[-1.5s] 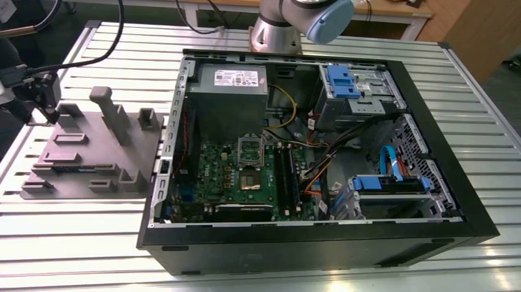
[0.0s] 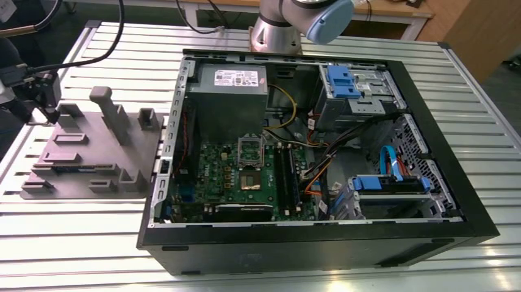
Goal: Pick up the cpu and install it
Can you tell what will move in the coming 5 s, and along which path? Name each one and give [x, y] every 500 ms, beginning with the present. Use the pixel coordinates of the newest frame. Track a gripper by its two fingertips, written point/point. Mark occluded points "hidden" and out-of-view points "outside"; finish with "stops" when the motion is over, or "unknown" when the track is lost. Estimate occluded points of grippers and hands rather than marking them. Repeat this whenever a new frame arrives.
square silver CPU: [39, 118] [38, 118] [37, 117] [37, 116] [36, 115] [35, 114] [34, 113] [33, 112] stops
gripper: [60, 126]/[37, 127] [59, 125]/[36, 125] [59, 124]/[36, 125] [58, 124]/[35, 124] [58, 123]/[35, 124] [57, 122]/[34, 123] [56, 121]/[33, 122] [55, 120]/[32, 121] stops

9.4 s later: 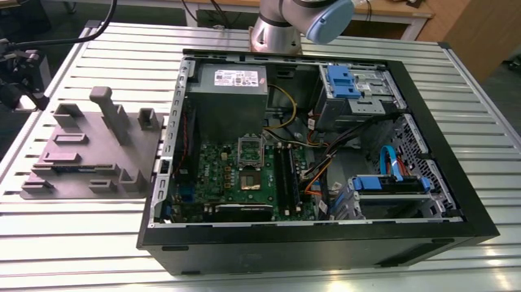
square silver CPU: [26, 104] [25, 103] [25, 102] [24, 101] [24, 100] [22, 98] [20, 96] [18, 94] stops
gripper: [49, 113]/[25, 114] [50, 113]/[26, 114] [50, 113]/[26, 114] [49, 112]/[25, 113] [48, 111]/[24, 111] [46, 109]/[22, 109] [44, 106]/[19, 107] [42, 104]/[17, 104] stops

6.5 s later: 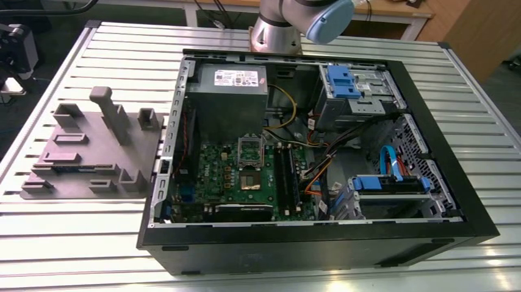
square silver CPU: [12, 86] [11, 84] [10, 83] [9, 82] [10, 82] [11, 82] [11, 81] [11, 81] [9, 78] [7, 76] [7, 75]
gripper: [37, 97]/[11, 98] [36, 96]/[10, 96] [35, 94]/[8, 94] [34, 93]/[7, 93] [34, 93]/[7, 93] [35, 93]/[8, 93] [36, 93]/[9, 93] [36, 93]/[10, 93] [34, 91]/[8, 91] [32, 87]/[4, 88] [31, 87]/[4, 87]

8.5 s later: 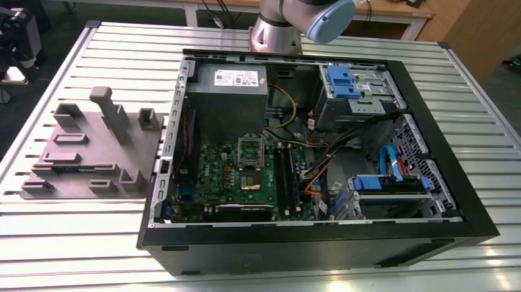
square silver CPU: [15, 75] [13, 73] [11, 71] [10, 70] [8, 68] [8, 66] [10, 65] [12, 64] [15, 64] stops
gripper: [39, 87]/[12, 87] [38, 85]/[10, 85] [36, 83]/[9, 83] [35, 81]/[7, 81] [33, 80]/[6, 80] [32, 80]/[5, 80] [31, 78]/[3, 78] [38, 78]/[10, 77] [39, 78]/[11, 77] stops

